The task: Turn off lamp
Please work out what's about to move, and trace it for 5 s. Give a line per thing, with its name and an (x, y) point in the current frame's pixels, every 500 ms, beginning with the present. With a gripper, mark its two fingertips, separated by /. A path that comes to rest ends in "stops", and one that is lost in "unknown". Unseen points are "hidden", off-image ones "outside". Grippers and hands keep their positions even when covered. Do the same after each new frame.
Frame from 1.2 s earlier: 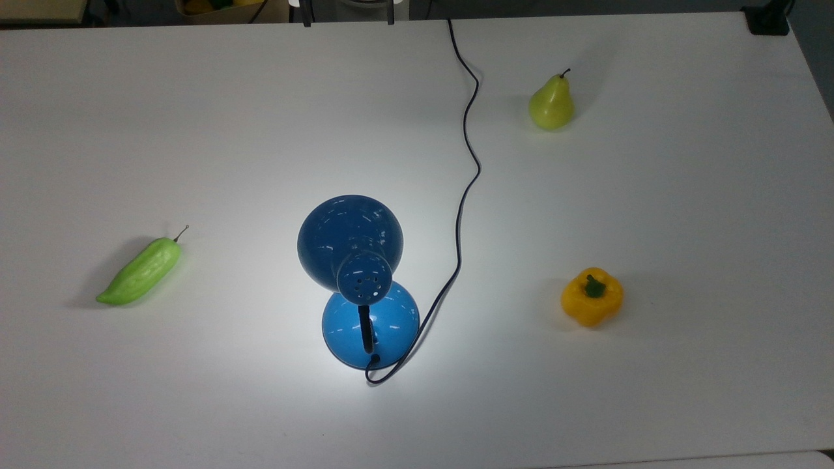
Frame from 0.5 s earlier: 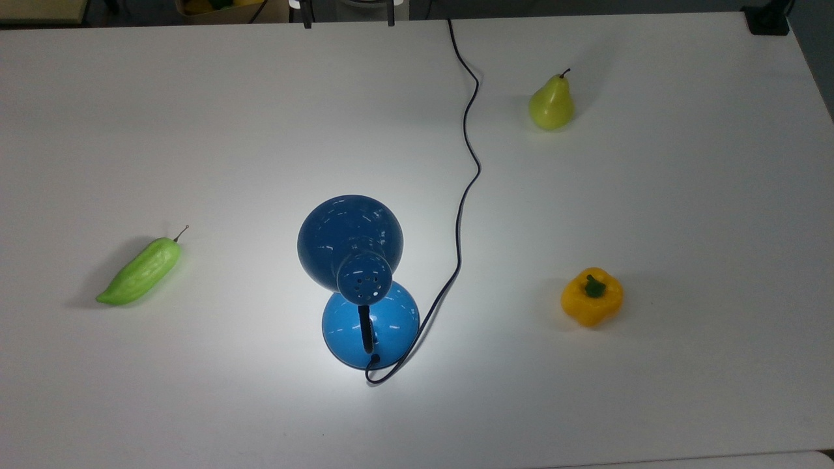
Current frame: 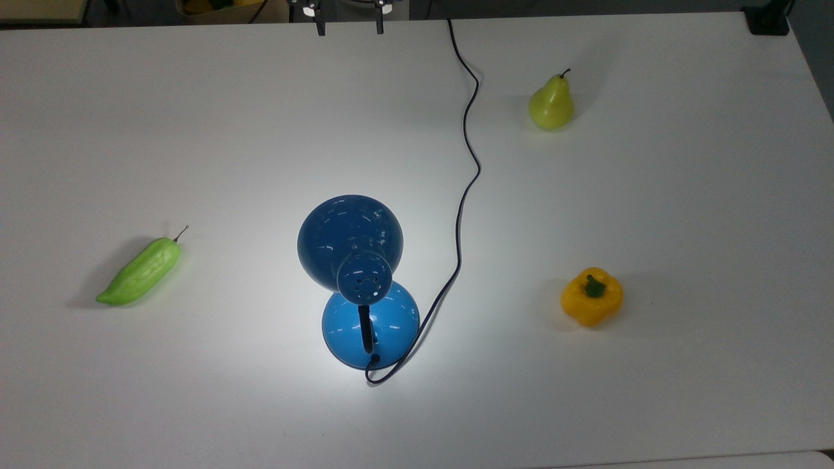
black two-finger robot gripper: (322, 34)/(380, 33) (350, 47)/(357, 47) (355, 61)/(361, 61) (357, 105)/(362, 105) (357, 162)/(362, 162) (358, 209)/(364, 209) (360, 247)/(365, 247) (361, 266)/(367, 266) (363, 275)/(368, 275) (365, 282)/(370, 282) (365, 283)/(370, 283)

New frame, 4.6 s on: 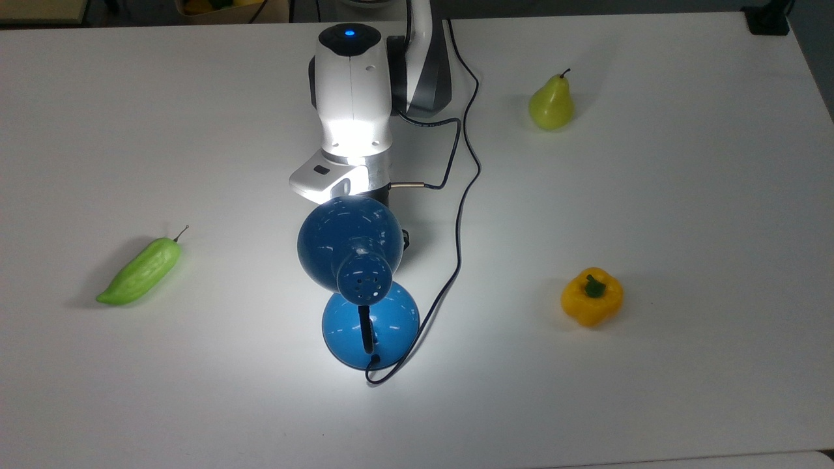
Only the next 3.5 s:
black two-finger robot gripper: (365, 283)/(370, 283) (365, 283)/(370, 283) (363, 274)/(368, 274) (353, 220)/(367, 220) (331, 120)/(378, 120) (318, 69)/(382, 68) (305, 21)/(385, 20) (298, 25)/(382, 23)

